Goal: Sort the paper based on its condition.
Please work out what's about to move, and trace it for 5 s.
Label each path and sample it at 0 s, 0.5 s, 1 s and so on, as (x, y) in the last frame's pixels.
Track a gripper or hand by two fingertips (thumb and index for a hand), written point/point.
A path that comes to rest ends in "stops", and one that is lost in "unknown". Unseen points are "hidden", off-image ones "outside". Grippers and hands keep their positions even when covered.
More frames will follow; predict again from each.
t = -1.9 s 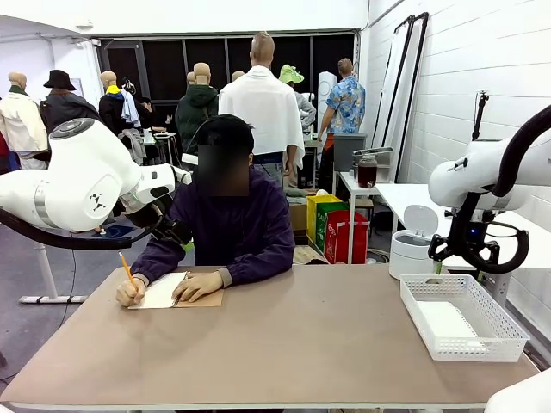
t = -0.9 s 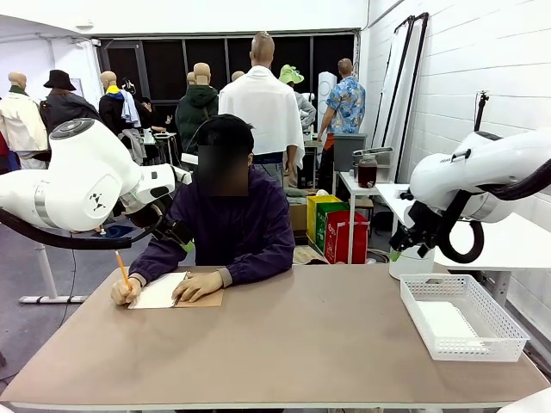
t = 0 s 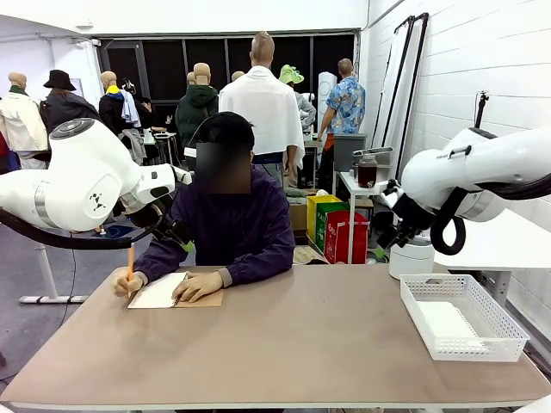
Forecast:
white notebook sheet: (158, 291) (158, 291) (158, 291) (158, 291) (158, 290) (159, 288) (165, 281) (176, 268) (181, 262) (185, 256) (187, 252)
orange pencil: (131, 270) (176, 275) (232, 281) (245, 288) (246, 293) stops
hand on the left: (134, 286)/(128, 289) (182, 273)/(176, 278) (169, 286)/(163, 297) (170, 289)/(165, 300) (172, 292)/(168, 301) (173, 296)/(168, 302) (183, 290)/(177, 296) (199, 272)/(194, 279) (207, 263)/(202, 269) (212, 253)/(207, 260) (204, 244)/(199, 252)
hand on the right: (187, 276)/(173, 297) (187, 269)/(189, 274) (231, 276)/(230, 285) (238, 279)/(242, 286) (218, 281)/(220, 290) (191, 283)/(184, 298) (192, 285)/(184, 301) (192, 286)/(183, 302) (192, 286)/(184, 302) (193, 286)/(184, 302) (199, 270)/(192, 285)
robot's right gripper: (403, 250)/(381, 257) (378, 238)/(364, 250) (376, 232)/(366, 248) stops

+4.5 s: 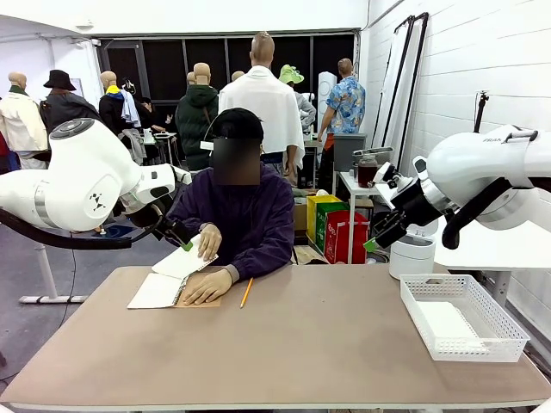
white notebook sheet: (185, 256) (187, 252) (188, 248) (201, 244) (212, 245) (211, 244) (225, 243) (247, 244) (270, 244) (287, 259) (290, 260)
hand on the left: (212, 253)/(207, 260) (204, 244)/(199, 252) (196, 236)/(192, 243) (178, 237)/(174, 244) (177, 251)/(173, 256) (198, 254)/(194, 259) (209, 251)/(205, 257) (212, 249)/(212, 257) (216, 248)/(218, 256) stops
hand on the right: (193, 286)/(184, 302) (199, 270)/(192, 285) (205, 255)/(200, 268) (217, 253)/(217, 261) (224, 261)/(230, 265) (229, 251)/(229, 258) (242, 244)/(238, 254) (257, 245)/(254, 253) (273, 245)/(269, 253) (282, 254)/(282, 266) (283, 255)/(283, 268)
robot's right gripper: (376, 232)/(366, 248) (376, 232)/(366, 248) (376, 232)/(366, 248) (376, 232)/(366, 248) (376, 232)/(366, 248) (376, 232)/(366, 248) (376, 232)/(366, 248) (376, 232)/(366, 248) (379, 238)/(363, 246) (371, 264)/(347, 249) (365, 264)/(342, 244)

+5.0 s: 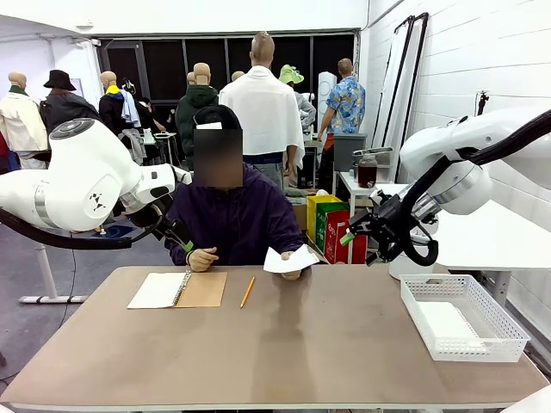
white notebook sheet: (290, 260) (291, 262) (290, 261) (292, 260) (293, 259) (294, 259) (294, 259) (323, 266) (352, 272) (381, 279) (384, 281)
orange pencil: (247, 293) (247, 293) (247, 293) (247, 293) (247, 293) (247, 293) (247, 293) (241, 284) (236, 276) (230, 268) (184, 254)
hand on the left: (216, 249)/(218, 257) (217, 250)/(219, 259) (218, 252)/(220, 260) (220, 254)/(220, 260) (220, 255)/(221, 261) (220, 256)/(221, 261) (220, 256)/(221, 261) (220, 256)/(220, 262) (220, 257)/(218, 263) (220, 257)/(216, 264) (183, 252)/(180, 259)
hand on the right: (283, 255)/(283, 268) (283, 256)/(284, 268) (283, 256)/(284, 268) (283, 255)/(284, 268) (283, 255)/(284, 268) (283, 255)/(284, 268) (283, 255)/(284, 268) (265, 256)/(265, 269) (248, 258)/(247, 270) (230, 260)/(228, 271) (210, 262)/(211, 272)
robot's right gripper: (365, 264)/(342, 244) (361, 264)/(339, 242) (341, 270)/(322, 244) (326, 267)/(310, 239) (318, 271)/(303, 243) (312, 263)/(303, 245) (307, 258)/(304, 253) (306, 255)/(305, 255) (328, 244)/(327, 244) (382, 256)/(382, 256) (391, 262)/(391, 262)

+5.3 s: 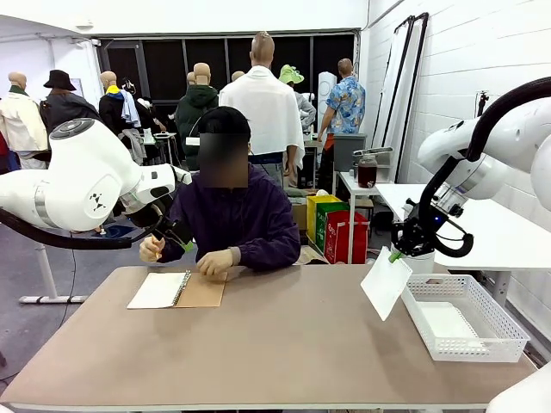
white notebook sheet: (386, 283) (408, 278) (425, 278) (429, 285) (434, 292) (440, 294) (447, 301) (449, 305) (449, 308) (449, 311) (449, 322)
orange pencil: (156, 245) (148, 268) (150, 277) (150, 278) (148, 279) (144, 278) (144, 278) (143, 278) (142, 277) (141, 277) (138, 277)
hand on the left: (161, 249)/(158, 256) (160, 279)/(159, 285) (164, 290)/(163, 296) (163, 291)/(163, 297) (161, 291)/(161, 298) (157, 291)/(157, 298) (155, 291)/(154, 298) (153, 292)/(152, 298) (151, 292)/(150, 298) (150, 292)/(148, 298) (148, 293)/(144, 298)
hand on the right: (199, 263)/(201, 272) (183, 272)/(174, 285) (187, 274)/(173, 293) stops
robot's right gripper: (391, 263)/(391, 263) (415, 258)/(415, 258) (435, 258)/(434, 257) (437, 266)/(437, 266) (447, 278)/(446, 278) (450, 279)/(450, 279) (457, 284)/(457, 284) (449, 290)/(449, 290) (445, 289)/(445, 289) (457, 296)/(447, 294) (474, 296)/(444, 292)

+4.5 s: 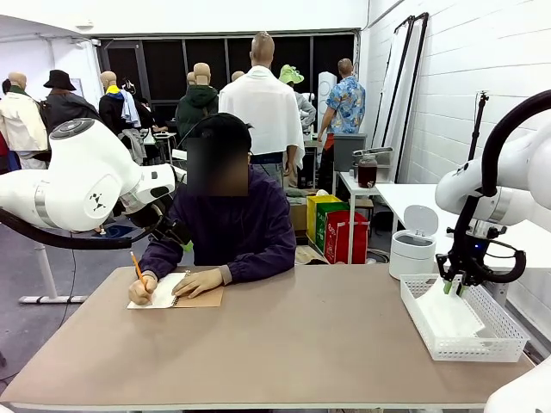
white notebook sheet: (449, 311) (449, 322) stops
orange pencil: (141, 277) (138, 277) (135, 276) (132, 276) (129, 276) (124, 275) (123, 275) (144, 275) (180, 282) (216, 288) (245, 293)
hand on the left: (150, 292)/(148, 298) (148, 293)/(144, 298) (144, 293)/(141, 298) (141, 293)/(138, 298) (138, 293)/(134, 298) (133, 293)/(128, 297) (132, 293)/(127, 297) (142, 282)/(135, 286) (152, 285)/(147, 294) (163, 288)/(158, 301) (171, 291)/(167, 307)
hand on the right: (187, 274)/(173, 293) (187, 274)/(173, 293) (187, 274)/(173, 293) (187, 274)/(173, 293) (187, 274)/(173, 293) (187, 274)/(173, 293) (187, 274)/(173, 293) (188, 270)/(173, 284) (206, 274)/(197, 285) (225, 278)/(221, 286) (236, 281)/(235, 288)
robot's right gripper: (457, 296)/(447, 294) (474, 296)/(444, 292) (477, 292)/(440, 288) (477, 293)/(440, 288) (477, 293)/(440, 289) (474, 285)/(437, 281) (456, 240)/(420, 238) (429, 239)/(399, 243) (429, 239)/(399, 245) (397, 225)/(370, 230) (370, 219)/(348, 229)

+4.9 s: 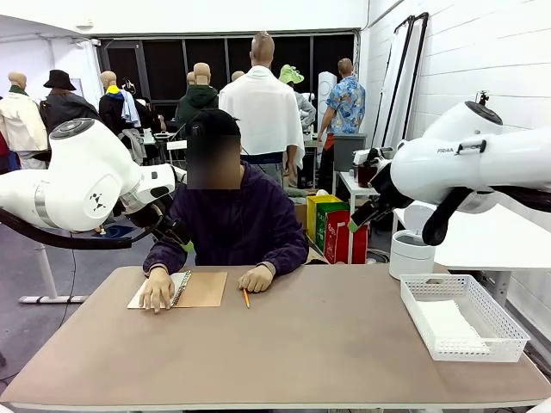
white notebook sheet: (158, 291) (158, 290) (158, 290) (160, 289) (168, 282) (178, 272) (190, 261) (205, 246) (203, 242) (206, 246) (213, 247)
hand on the left: (171, 291)/(167, 307) (171, 293)/(166, 304) (171, 295)/(165, 302) (172, 296)/(163, 303) (185, 286)/(178, 293) (201, 271)/(196, 278) (215, 257)/(211, 264) (220, 234)/(215, 242) (209, 229)/(204, 237) (188, 245)/(184, 251) (186, 250)/(184, 255)
hand on the right: (240, 281)/(240, 287) (218, 282)/(215, 292) (196, 283)/(190, 298) (192, 284)/(184, 299) (193, 285)/(185, 300) (194, 286)/(185, 301) (194, 286)/(185, 301) (194, 286)/(185, 301) (205, 264)/(198, 275) (218, 256)/(220, 261) (224, 256)/(227, 261)
robot's right gripper: (374, 219)/(351, 228) (362, 221)/(341, 232) stops

